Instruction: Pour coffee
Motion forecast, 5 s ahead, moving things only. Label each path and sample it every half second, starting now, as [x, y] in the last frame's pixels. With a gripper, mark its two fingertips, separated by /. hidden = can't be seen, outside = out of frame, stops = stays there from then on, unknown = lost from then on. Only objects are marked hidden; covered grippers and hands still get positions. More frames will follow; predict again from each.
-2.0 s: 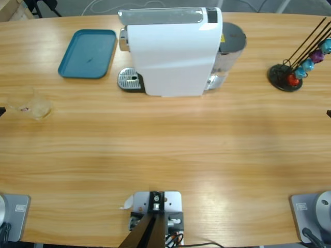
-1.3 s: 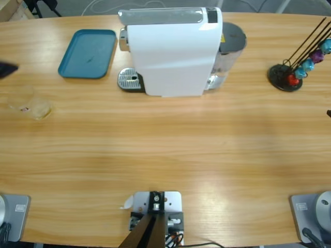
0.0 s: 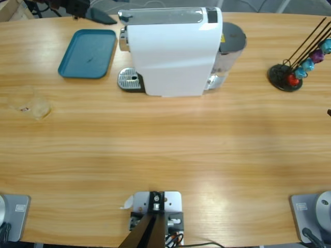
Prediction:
silver coffee machine lever: [160, 16] [160, 16] [168, 14] [181, 11] [194, 8] [199, 6] stops
robot's left gripper: [104, 13]/outside [110, 2]/[110, 1] [109, 6]/[109, 6] outside outside outside/[84, 29] [61, 11]/[84, 39] [61, 17]/[84, 45] [60, 21]/[84, 48] [61, 26]/[84, 52] [58, 37]/[81, 63]
robot's right gripper: outside outside outside outside outside outside [315, 56]/outside [325, 52]/outside outside outside outside

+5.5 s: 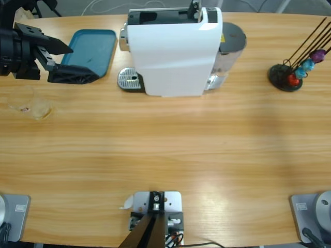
blue coffee capsule: hidden hidden [107, 1] [119, 1] [134, 2] [140, 6] [143, 11] hidden hidden hidden hidden
robot's left gripper: [57, 43]/[80, 69] [25, 48]/[46, 78] outside outside/[0, 101] outside/[16, 104] outside/[16, 104] outside/[14, 103] outside/[11, 97] outside outside outside/[13, 97]
robot's right gripper: outside outside outside outside outside [151, 1]/[151, 1] [147, 28]/outside outside [205, 55]/[205, 55] [298, 108]/[298, 108] [303, 138]/[326, 93]

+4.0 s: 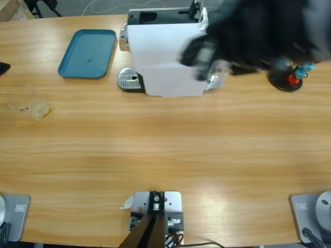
clear glass cup: [29, 103] [29, 103] [29, 103] [30, 103] [32, 103] [32, 103] [32, 103] [33, 102] [38, 100] [56, 92] [68, 75]
robot's left gripper: outside outside outside/[13, 97] outside/[19, 95] outside/[28, 93] outside/[30, 94] [8, 104]/[40, 96] [14, 101]/[39, 96] [29, 99]/[29, 99] [43, 83]/[43, 83] [60, 71]/[60, 71]
robot's right gripper: [205, 55]/[205, 55] [298, 108]/[298, 108] [303, 138]/[326, 93] [303, 137]/[327, 92] [301, 137]/[325, 92] [296, 133]/[320, 89] [295, 133]/[319, 89] [291, 134]/[315, 91] [290, 134]/[314, 90] [286, 126]/[312, 82] [284, 129]/[309, 87]

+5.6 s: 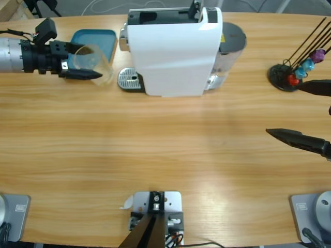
clear glass cup: [93, 65] [104, 65] [115, 65] [124, 66] [123, 68] stops
robot's left gripper: [85, 60]/[85, 60] [108, 64]/[108, 64] [117, 59]/[117, 59] [119, 59]/[119, 59] [119, 59]/[119, 63] [114, 49]/[118, 75] [95, 39]/[100, 66] [56, 35]/[60, 61] outside/[6, 99] outside outside
robot's right gripper: [284, 130]/[309, 88] [284, 130]/[309, 88] [283, 130]/[309, 88] [283, 129]/[309, 87] [283, 129]/[309, 87] [285, 131]/[310, 90] [286, 129]/[311, 87] [312, 69]/[312, 69] outside outside outside

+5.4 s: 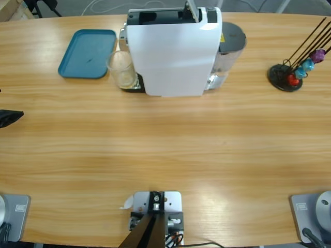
silver coffee machine lever: [192, 5] [176, 6] [160, 7] [157, 9] [158, 11] [159, 13] [160, 16] stops
robot's right gripper: outside outside [141, 4]/[141, 4] [146, 3]/[146, 3] [145, 8]/[145, 8] [147, 10]/[147, 10] [151, 21]/[151, 21] [140, 19]/[177, 14] outside outside outside

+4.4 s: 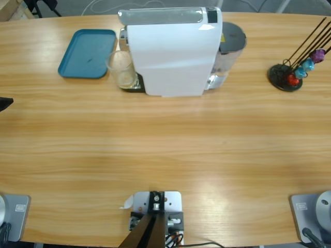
robot's left gripper: outside outside outside outside outside outside outside/[0, 99] outside/[1, 100] outside stops
robot's right gripper: outside outside outside outside outside outside outside [219, 1]/[219, 1] outside outside outside

